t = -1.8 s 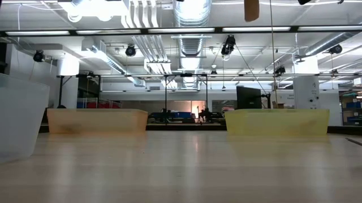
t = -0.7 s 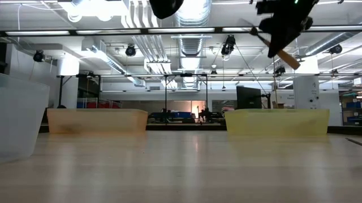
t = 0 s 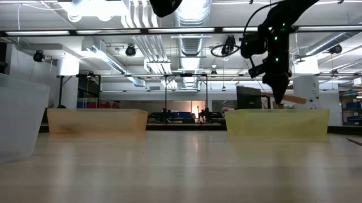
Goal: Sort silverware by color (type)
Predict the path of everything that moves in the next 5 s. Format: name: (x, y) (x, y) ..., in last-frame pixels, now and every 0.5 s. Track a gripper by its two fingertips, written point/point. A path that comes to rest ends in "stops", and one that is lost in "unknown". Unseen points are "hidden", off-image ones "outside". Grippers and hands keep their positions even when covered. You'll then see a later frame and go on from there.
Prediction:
fork with wooden handle: (273, 96) (278, 129) stops
fork with wooden handle: (356, 142) (356, 142) (356, 142) (356, 142) (356, 142) (356, 142) (356, 142) (356, 142) (351, 143) (329, 125) (297, 95)
robot's right gripper: (278, 102)/(279, 102) (285, 102)/(286, 100) (314, 69)/(314, 75) outside outside outside outside outside outside outside (296, 69)/(296, 69)

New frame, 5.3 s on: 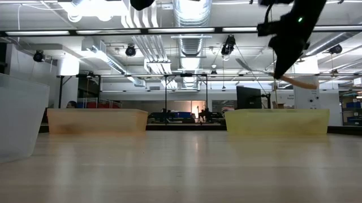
fork with wooden handle: (278, 77) (276, 92) (284, 125) stops
robot's left gripper: outside (203, 2)/outside outside outside outside outside outside outside outside stops
robot's right gripper: (277, 77)/(278, 77) (279, 93)/(279, 92) (280, 106)/(280, 102) (270, 80)/(271, 81) (334, 65)/(332, 72) outside outside outside outside outside (352, 71)/(348, 72)

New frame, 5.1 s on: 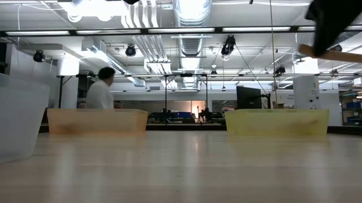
knife with wooden handle: (324, 54) (271, 65) (265, 94) (259, 123) (257, 130) stops
robot's right gripper: (321, 59)/(320, 60) (265, 66)/(266, 65) (248, 88)/(248, 88) (250, 110)/(251, 109) (246, 89)/(248, 91) (259, 73)/(260, 76) (258, 66)/(259, 71) (255, 74)/(257, 78) (263, 89)/(266, 92) (267, 98)/(269, 101) (268, 100)/(270, 101)

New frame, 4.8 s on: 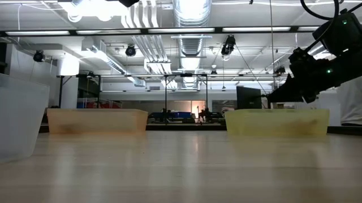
robot's left gripper: outside outside (155, 15)/(155, 10) (109, 42)/(108, 38) (97, 53)/(97, 50) (92, 60)/(91, 57) (92, 61)/(92, 59) (93, 63)/(92, 61) stops

